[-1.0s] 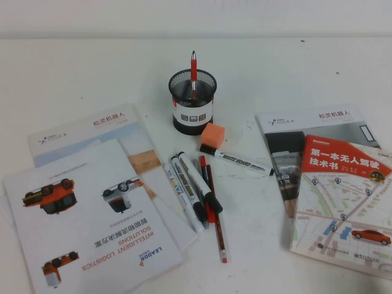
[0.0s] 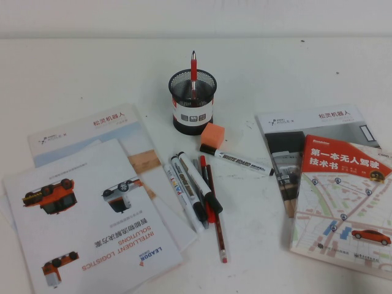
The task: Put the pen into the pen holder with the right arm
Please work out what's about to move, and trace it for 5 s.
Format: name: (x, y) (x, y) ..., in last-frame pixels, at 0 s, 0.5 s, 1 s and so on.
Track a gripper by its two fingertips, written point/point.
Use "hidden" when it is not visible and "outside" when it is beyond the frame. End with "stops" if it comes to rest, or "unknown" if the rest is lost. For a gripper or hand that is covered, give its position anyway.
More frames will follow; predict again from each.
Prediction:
white marker with black cap: (200, 183) (200, 183) (200, 183) (200, 183) (200, 183) (200, 183) (200, 183) (200, 183) (199, 177) (197, 141) (204, 86)
white marker with black cap: (189, 189) (189, 189) (189, 189) (189, 189) (189, 189) (189, 189) (189, 189) (189, 189) (186, 190) (176, 195) (176, 195)
white paint marker: (183, 198) (183, 198) (183, 198) (183, 198) (183, 198) (183, 198) (183, 198) (183, 198) (181, 199) (170, 202) (170, 202)
robot's right gripper: outside outside outside (382, 177)/(382, 177) (298, 171)/(298, 171) (223, 173)/(223, 173) (205, 187)/(215, 181) (204, 189)/(215, 182) (202, 199)/(211, 190) (194, 154)/(200, 149) (224, 103)/(232, 99)

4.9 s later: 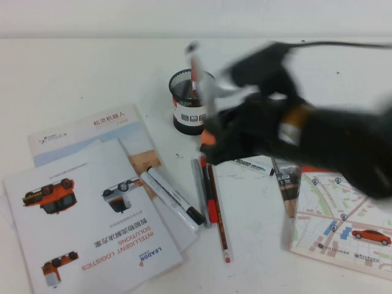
white marker with black cap: (205, 91) (204, 70) (203, 49) (188, 88) stops
robot's right gripper: (208, 123)/(217, 118) (214, 68)/(223, 63) (183, 46)/(190, 44) (187, 61)/(207, 59) (235, 30)/(235, 30) (321, 72)/(321, 72) (337, 144)/(337, 144) outside outside outside outside

